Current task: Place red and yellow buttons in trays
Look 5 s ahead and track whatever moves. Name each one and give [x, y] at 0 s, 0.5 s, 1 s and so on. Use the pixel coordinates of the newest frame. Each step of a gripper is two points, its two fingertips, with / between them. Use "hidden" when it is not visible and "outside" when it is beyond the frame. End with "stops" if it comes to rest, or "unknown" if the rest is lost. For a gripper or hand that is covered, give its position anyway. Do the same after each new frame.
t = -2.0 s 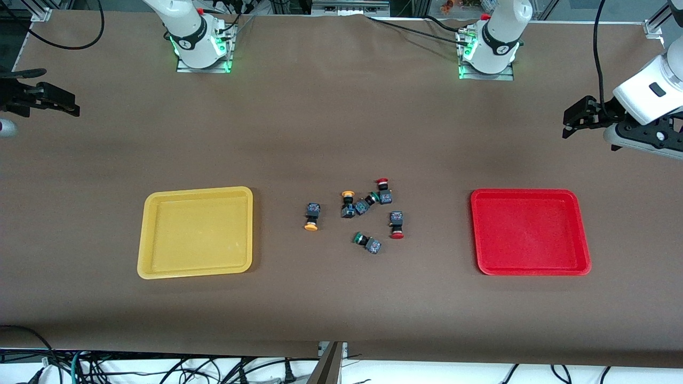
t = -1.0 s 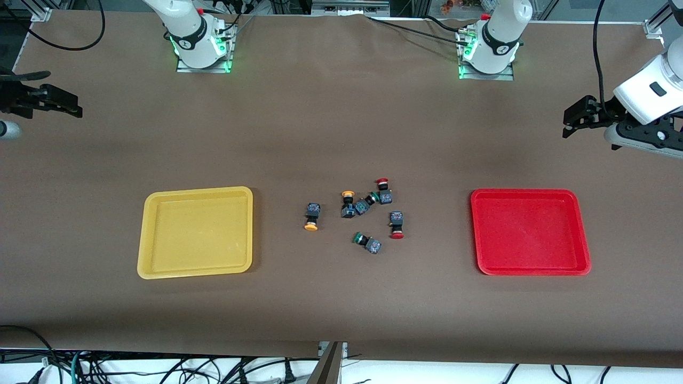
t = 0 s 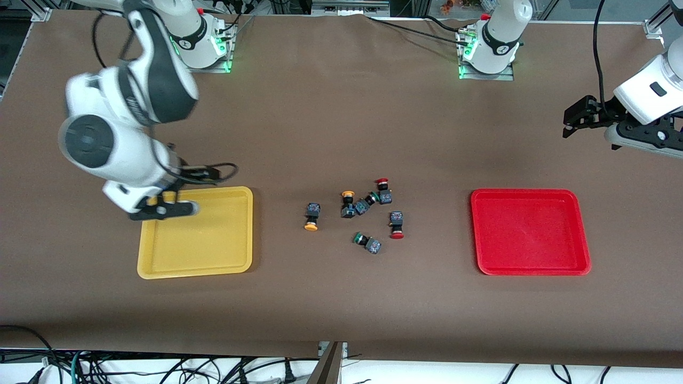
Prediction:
yellow push button: [312, 217] [312, 217] [312, 217] hidden hidden hidden [187, 227] [163, 224] stops
robot's left gripper: [565, 134]/[610, 145] [565, 134]/[610, 145] [566, 134]/[610, 145] [556, 136]/[598, 146] [494, 182]/[528, 189] [419, 209]/[450, 212] [389, 218]/[417, 219] [384, 219]/[401, 221] [405, 224]/[418, 224] [492, 214]/[506, 216] [508, 216]/[520, 220]
robot's right gripper: [174, 185]/[211, 182] [256, 202]/[288, 203] [289, 210]/[317, 214] [300, 208]/[326, 212] [306, 212]/[317, 214] [257, 222]/[270, 222] [178, 222]/[191, 221] [156, 215]/[168, 214] [166, 220]/[193, 214] [262, 200]/[292, 202] [296, 198]/[325, 202]

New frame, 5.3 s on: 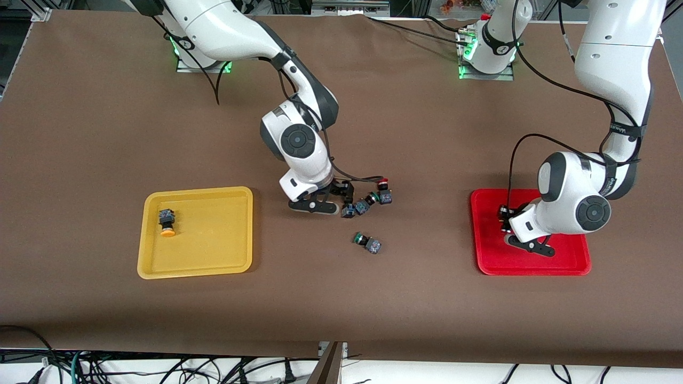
yellow push button: [348, 204] [348, 204] [348, 204] [347, 204] [330, 213] [273, 217] [216, 221] [201, 222] stops
robot's left gripper: [499, 216]/[511, 219] [493, 212]/[518, 220] [493, 210]/[521, 219] [464, 201]/[493, 208] [426, 189]/[456, 191] [391, 181]/[419, 181] [371, 183]/[398, 182] [377, 187]/[396, 187] [384, 188]/[393, 188] [429, 188]/[440, 187] [511, 200]/[523, 201]
robot's right gripper: [314, 194]/[343, 197] [328, 194]/[355, 197] [332, 199]/[352, 200] [337, 201]/[348, 202] [323, 211]/[335, 212] [243, 217]/[255, 216] [186, 215]/[199, 215] [196, 215]/[210, 215] [174, 214]/[204, 212] [123, 192]/[158, 192] [49, 134]/[93, 135]

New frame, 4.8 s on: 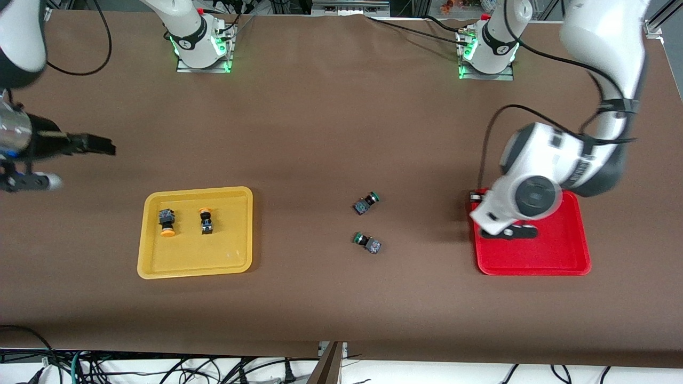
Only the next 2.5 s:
robot's left gripper: [485, 197]/[497, 196] [537, 211]/[548, 212] [536, 217]/[555, 222] [555, 198]/[593, 208] [590, 146]/[641, 149] [571, 134]/[616, 137]
robot's right gripper: [72, 151]/[112, 151] [25, 113]/[70, 116] [32, 113]/[77, 115] stops

